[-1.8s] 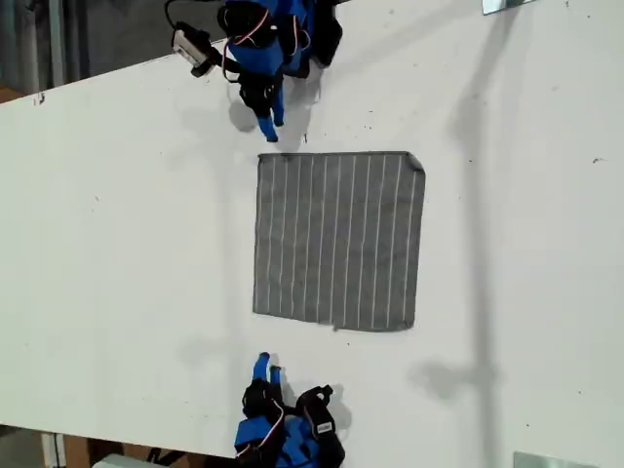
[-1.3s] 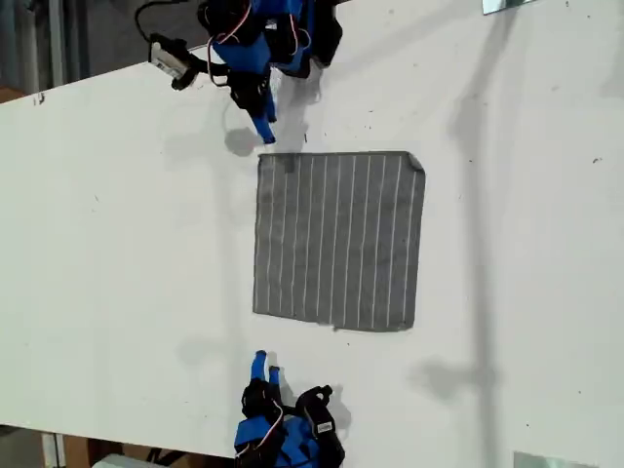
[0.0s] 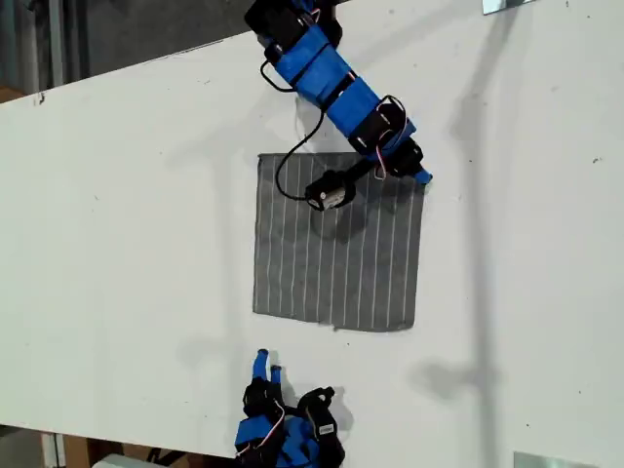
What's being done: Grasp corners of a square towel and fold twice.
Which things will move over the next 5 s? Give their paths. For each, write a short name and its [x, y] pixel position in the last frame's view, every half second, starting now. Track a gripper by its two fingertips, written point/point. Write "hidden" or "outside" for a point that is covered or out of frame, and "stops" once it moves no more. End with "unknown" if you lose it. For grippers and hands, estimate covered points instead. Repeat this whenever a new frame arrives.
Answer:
gray striped towel: [337, 239] [338, 238] [339, 237] [340, 236] [340, 236] [340, 236] [340, 236] [340, 238] [340, 239] [334, 241] [313, 239]
left gripper: [263, 351]/[276, 367] [264, 351]/[276, 367] [266, 350]/[278, 366] [290, 346]/[302, 360] [350, 335]/[354, 357] [386, 315]/[386, 342] [403, 304]/[400, 328] [406, 310]/[404, 326] [409, 315]/[409, 323] [396, 318]/[396, 325] [335, 313]/[334, 320]
right gripper: [429, 179]/[415, 164] [425, 178]/[414, 165] [422, 170]/[416, 164] [419, 168]/[416, 164] [419, 168]/[416, 164] [419, 168]/[416, 164] [417, 168]/[415, 164] [415, 169]/[413, 165] [413, 170]/[411, 166] [389, 172]/[388, 168] [342, 178]/[343, 172]

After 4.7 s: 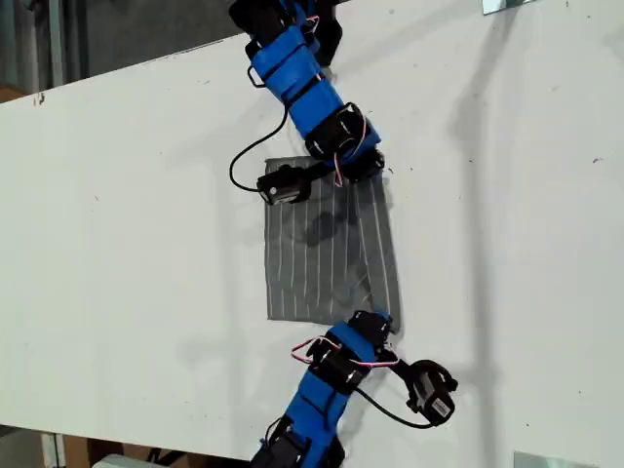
gray striped towel: [330, 242] [305, 238] [296, 239] [288, 241] [293, 241] [293, 245] stops
left gripper: [388, 317]/[388, 324] [309, 311]/[307, 318] [288, 310]/[287, 317] [272, 309]/[271, 317] [283, 312]/[283, 320] [293, 323]/[292, 332] [291, 304]/[291, 337] [278, 316]/[279, 351] [284, 315]/[285, 349] stops
right gripper: [377, 175]/[376, 170] [324, 179]/[326, 173] [297, 178]/[299, 172] [271, 177]/[273, 171] [287, 165]/[289, 158] [309, 148]/[307, 138] [310, 163]/[305, 138] [302, 175]/[296, 143] [293, 199]/[284, 163] [288, 198]/[279, 162] [289, 195]/[281, 160]

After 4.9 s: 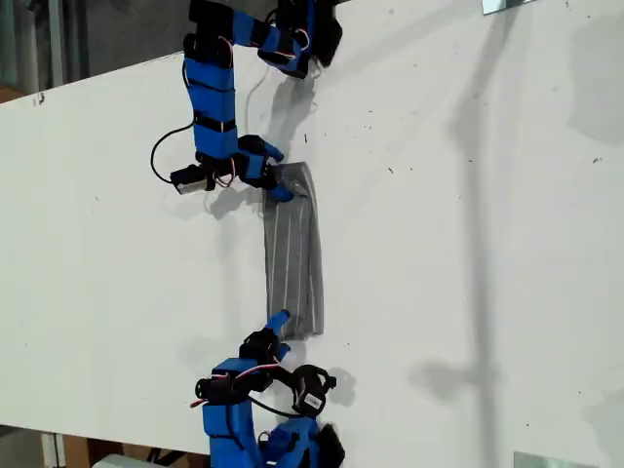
gray striped towel: [293, 251] [287, 230] [277, 193] [273, 177] [265, 185] [269, 211] [268, 224] [266, 229] [265, 231] [266, 231] [274, 238]
left gripper: [288, 313]/[289, 347] [290, 317]/[292, 351] [297, 329]/[301, 363] stops
right gripper: [291, 198]/[282, 158] [279, 176]/[279, 167] [275, 133]/[276, 125] [269, 118]/[270, 108] [248, 138]/[251, 130] [257, 194]/[258, 185] [258, 220]/[258, 211] [265, 242]/[255, 217] [263, 236]/[251, 199] [267, 209]/[258, 175] [290, 215]/[278, 187]

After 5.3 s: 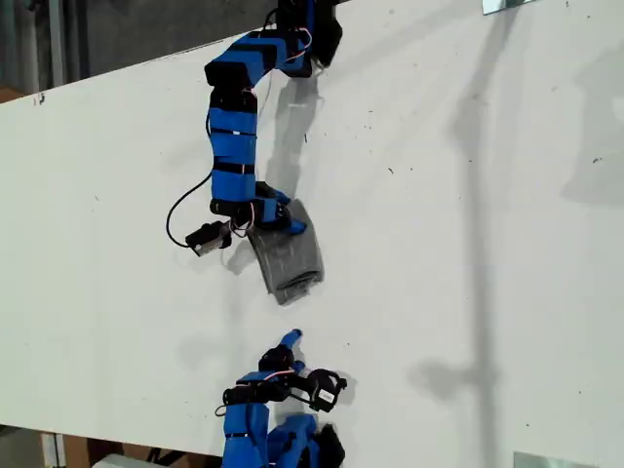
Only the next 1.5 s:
left gripper: [299, 331]/[302, 365] [299, 331]/[302, 365] [289, 336]/[298, 367] [281, 345]/[296, 366]
right gripper: [304, 229]/[289, 202] [255, 202]/[251, 162] [273, 138]/[277, 121] [290, 134]/[294, 120]

